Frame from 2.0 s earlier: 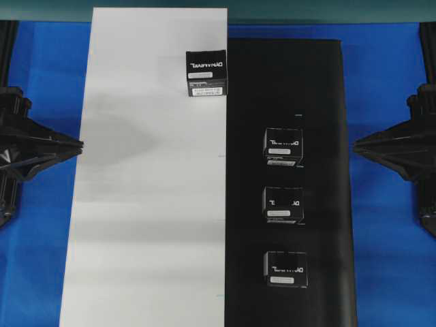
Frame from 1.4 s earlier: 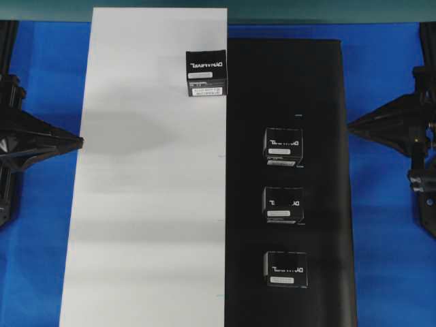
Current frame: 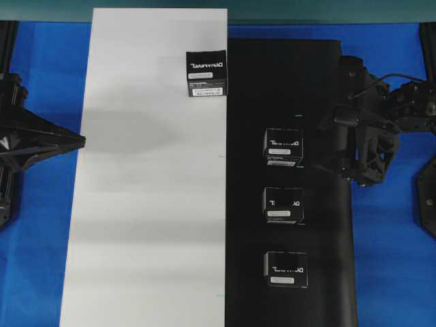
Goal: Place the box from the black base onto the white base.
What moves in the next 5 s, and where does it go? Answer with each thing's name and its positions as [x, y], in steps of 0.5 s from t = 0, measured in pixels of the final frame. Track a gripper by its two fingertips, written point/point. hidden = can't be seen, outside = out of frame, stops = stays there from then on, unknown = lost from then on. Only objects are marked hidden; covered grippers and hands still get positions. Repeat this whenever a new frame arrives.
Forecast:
black Dynamixel box: [283, 147] [283, 147] [283, 147] [283, 146] [279, 144] [279, 144] [279, 143] [280, 145] [269, 127] [245, 129] [220, 131]
left gripper: [85, 138]/[84, 145] [86, 142]/[85, 149] [91, 144]/[91, 151] [96, 146]/[95, 153] stops
right gripper: [319, 127]/[312, 165] [315, 128]/[314, 164] [307, 128]/[307, 165] [294, 128]/[294, 166] [284, 126]/[282, 163] [279, 125]/[276, 162] [277, 123]/[272, 159] [280, 122]/[274, 161] [270, 102]/[263, 146] [244, 105]/[238, 148] [218, 108]/[214, 150]

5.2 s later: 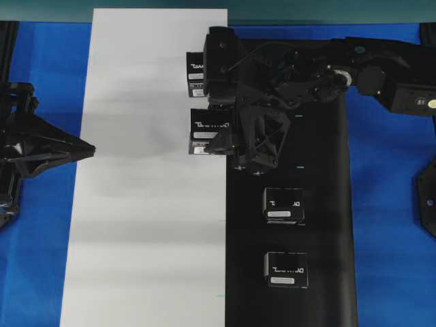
right gripper: [208, 109]/[204, 151] [205, 111]/[202, 152] [204, 112]/[201, 151] [196, 111]/[193, 156] [212, 94]/[208, 143] [252, 100]/[252, 150] [289, 114]/[290, 164] [320, 120]/[320, 170] [348, 126]/[349, 175] [364, 130]/[366, 178] [367, 132]/[369, 179]

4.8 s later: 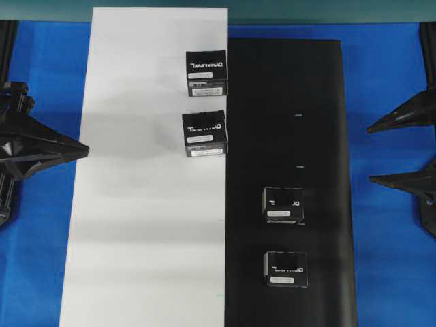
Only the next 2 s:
left gripper: [89, 147]/[88, 155] [87, 151]/[86, 158] [87, 152]/[85, 159] [76, 153]/[74, 161] [65, 155]/[63, 162]
right gripper: [367, 131]/[369, 178] [367, 132]/[369, 179] [371, 131]/[373, 179] [374, 132]/[376, 179] [378, 133]/[379, 180]

